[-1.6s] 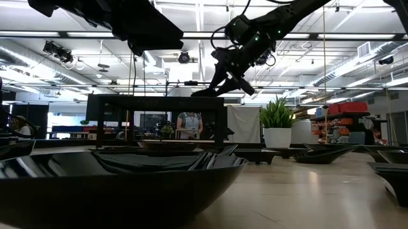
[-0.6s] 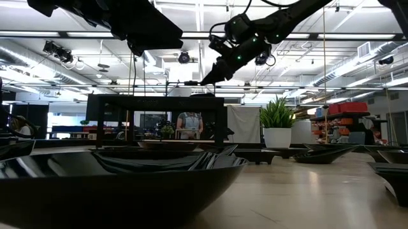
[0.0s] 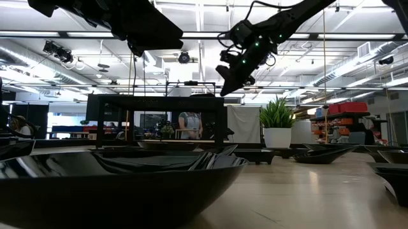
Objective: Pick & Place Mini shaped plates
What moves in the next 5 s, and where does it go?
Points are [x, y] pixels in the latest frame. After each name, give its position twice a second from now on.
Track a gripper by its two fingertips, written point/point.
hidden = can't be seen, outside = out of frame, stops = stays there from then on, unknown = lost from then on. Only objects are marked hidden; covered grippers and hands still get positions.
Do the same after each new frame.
robot's left gripper: [183, 45]/[182, 35] [183, 45]/[182, 35] [183, 45]/[182, 35] [183, 45]/[182, 34] [183, 45]/[182, 33] [183, 45]/[182, 33] [183, 45]/[182, 34] [166, 49]/[165, 40] [143, 64]/[140, 56] [154, 67]/[153, 61] [156, 68]/[156, 63]
robot's right gripper: [220, 95]/[220, 95] [211, 91]/[212, 91] [209, 90]/[209, 91] [209, 93]/[209, 93] [211, 82]/[211, 82] [214, 100]/[214, 100] [211, 97]/[211, 97] [221, 69]/[221, 69] [282, 103]/[280, 104] [301, 148]/[294, 146] [296, 151]/[295, 150]

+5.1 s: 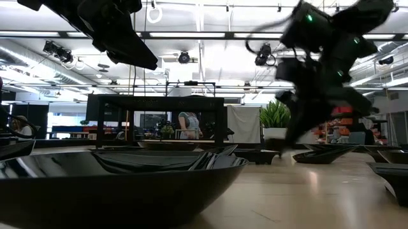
black square mini plate: [285, 146] [249, 97] [220, 57] [218, 54] [215, 52] [212, 50] [188, 33] [168, 39] [164, 76] [169, 89] [172, 94]
robot's left gripper: [157, 67]/[157, 62] [189, 30]/[182, 18] [212, 49]/[206, 38] [211, 49]/[208, 44] [207, 41]/[207, 40] [205, 40]/[205, 40] [185, 3]/[185, 3] [164, 34]/[164, 34] [168, 75]/[168, 75] [174, 90]/[174, 90] [175, 94]/[175, 94]
robot's right gripper: [287, 142]/[287, 142] [240, 57]/[239, 57] [236, 53]/[236, 53] [236, 52]/[235, 52] [233, 47]/[232, 47] [236, 36]/[227, 37] [242, 48]/[239, 51] [244, 61]/[243, 65] [243, 58]/[242, 62] stops

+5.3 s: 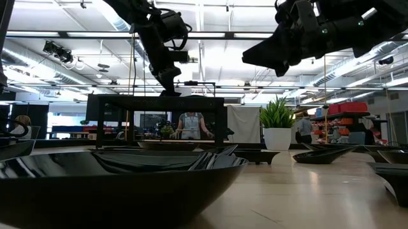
robot's left gripper: [173, 95]/[173, 95] [171, 95]/[172, 96] [163, 82]/[165, 85] [174, 88]/[174, 88] [166, 94]/[166, 94] [170, 95]/[170, 95] [161, 103]/[161, 103] [160, 94]/[161, 94] [158, 77]/[158, 77] [172, 51]/[171, 50] [172, 52]/[172, 52]
robot's right gripper: [243, 56]/[242, 60] [242, 54]/[241, 58] [242, 53]/[241, 57] [242, 52]/[241, 57] [242, 52]/[241, 57] [242, 52]/[241, 57] [242, 52]/[241, 57] [242, 52]/[241, 57] [242, 52]/[241, 57] [245, 67]/[245, 72] [342, 101]/[341, 105]

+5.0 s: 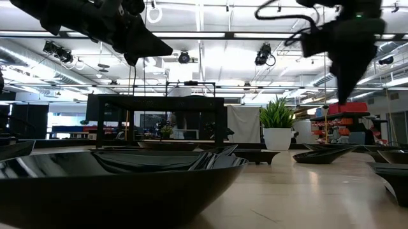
black teardrop mini plate: [321, 149] [321, 149] [321, 149] [321, 149] [321, 149] [321, 149] [319, 149] [308, 142] [289, 127] [238, 59] [207, 46]
robot's left gripper: [172, 52]/[172, 52] [172, 53]/[172, 53] [172, 53]/[172, 53] [172, 54]/[172, 53] [172, 54]/[172, 53] [173, 53]/[173, 52] [173, 51]/[173, 50] [173, 51]/[173, 50] [173, 51]/[173, 51] [177, 39]/[179, 30] [183, 54]/[190, 39]
robot's right gripper: [342, 101]/[341, 105] [355, 124]/[354, 126] [317, 125]/[316, 129] [326, 139]/[324, 140] [324, 139]/[325, 140] [328, 149]/[329, 149] [328, 153]/[328, 152] [309, 141]/[309, 141] [291, 120]/[291, 120] [241, 56]/[241, 56] [205, 51]/[205, 51]

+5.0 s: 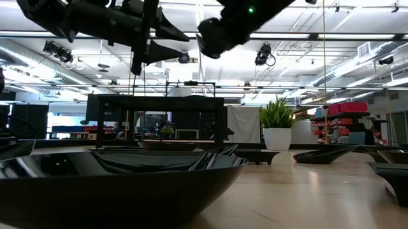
black teardrop mini plate: [207, 46] [205, 44] [203, 43] [193, 41] [172, 39] [152, 38] [141, 66] [139, 87] [139, 90] hidden hidden
robot's left gripper: [183, 54]/[190, 39] [187, 49]/[193, 36] [191, 48]/[199, 35] [193, 45]/[196, 40] [194, 43]/[194, 43] [160, 25]/[160, 25] [139, 73]/[139, 73] [137, 92]/[137, 91] [137, 92]/[138, 91] [138, 96]/[138, 95] [136, 96]/[139, 95]
robot's right gripper: [205, 51]/[205, 51] [198, 45]/[198, 45] [196, 46]/[196, 46] [196, 47]/[196, 46] [189, 45]/[191, 43] [190, 27]/[193, 24] [188, 32]/[192, 30] [184, 28]/[188, 27] stops

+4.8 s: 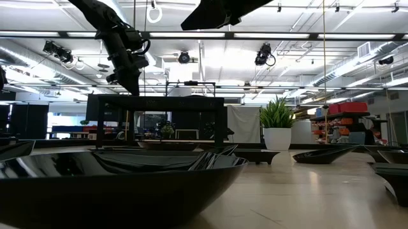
robot's left gripper: [136, 96]/[138, 95] [137, 88]/[138, 87] [151, 82]/[151, 82] [148, 78]/[148, 77] [104, 94]/[98, 90] [123, 143]/[111, 146] [111, 147]/[104, 151] [111, 148]/[105, 151] [116, 149]/[110, 153] [119, 148]/[113, 151] [117, 156]/[109, 162]
robot's right gripper: [183, 27]/[187, 26] [183, 27]/[187, 26] [188, 41]/[192, 40] [201, 85]/[202, 88] [175, 60]/[177, 66] [176, 60]/[178, 66] [177, 51]/[179, 57] [176, 50]/[179, 57] stops

